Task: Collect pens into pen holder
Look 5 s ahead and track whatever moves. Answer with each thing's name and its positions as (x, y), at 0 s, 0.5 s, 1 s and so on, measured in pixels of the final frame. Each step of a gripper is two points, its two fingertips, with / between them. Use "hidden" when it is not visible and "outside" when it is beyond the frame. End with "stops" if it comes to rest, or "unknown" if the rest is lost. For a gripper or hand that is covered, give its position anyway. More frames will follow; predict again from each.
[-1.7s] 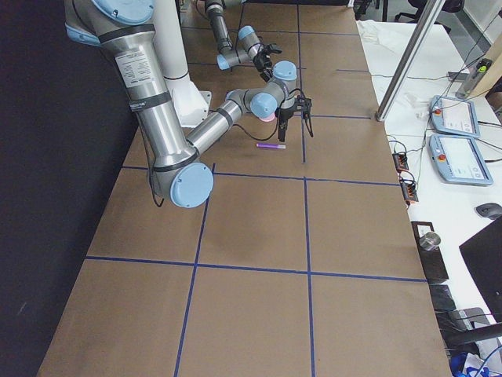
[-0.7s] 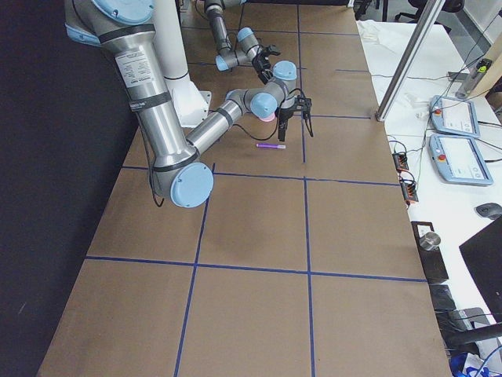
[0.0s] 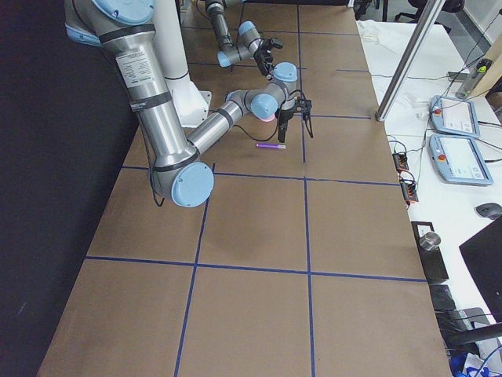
purple pen: (271, 146) (271, 146) (271, 146) (271, 146) (271, 146) (271, 146) (271, 146) (271, 145) (271, 145) (279, 125) (284, 108)
robot's left gripper: (290, 78)/(281, 77) (300, 55)/(294, 55) (299, 36)/(294, 36) stops
robot's right gripper: (284, 129)/(281, 144) (281, 132)/(279, 147) (277, 137)/(276, 150) (278, 140)/(278, 154) (278, 143)/(278, 154) (278, 143)/(278, 153) (278, 143)/(278, 151) (279, 144)/(278, 150) (279, 144)/(279, 147) (283, 130)/(283, 133) (295, 102)/(296, 105)

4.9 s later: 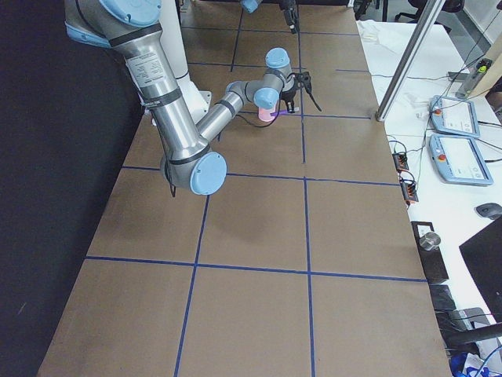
purple pen: (285, 112) (284, 99) (282, 86) (280, 78) (277, 82) (273, 85) (272, 89) (271, 93) (271, 96) stops
robot's left gripper: (297, 33)/(294, 36) (293, 31)/(290, 37) (293, 26)/(289, 34) (294, 25)/(290, 33) (292, 25)/(288, 33) (291, 25)/(288, 34) (291, 25)/(288, 34) (291, 25)/(288, 34) (291, 26)/(288, 34) (291, 25)/(288, 34) (294, 15)/(290, 23)
robot's right gripper: (292, 110)/(292, 113) (300, 89)/(301, 92) (300, 71)/(301, 74) (285, 69)/(287, 72) (275, 75)/(277, 77) (275, 78)/(277, 80) (277, 82)/(279, 84) (276, 86)/(277, 88) (274, 85)/(276, 88) (271, 78)/(278, 88) (273, 74)/(284, 86)

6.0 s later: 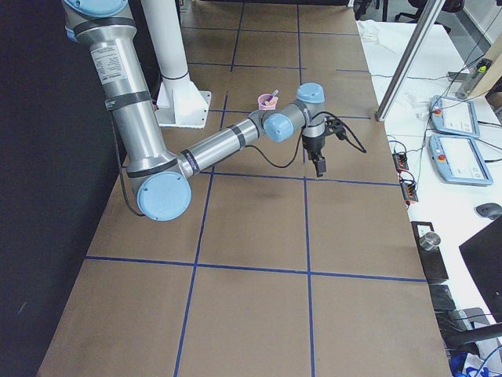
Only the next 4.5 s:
robot's left gripper: outside outside outside outside outside/(281, 1) outside outside stops
robot's right gripper: (311, 158)/(319, 174) (315, 196)/(318, 218) (311, 217)/(309, 242) (306, 230)/(302, 257) (287, 248)/(284, 278) (277, 259)/(272, 288) (274, 262)/(268, 292) (276, 261)/(269, 291) (280, 258)/(273, 288) (280, 258)/(273, 288)

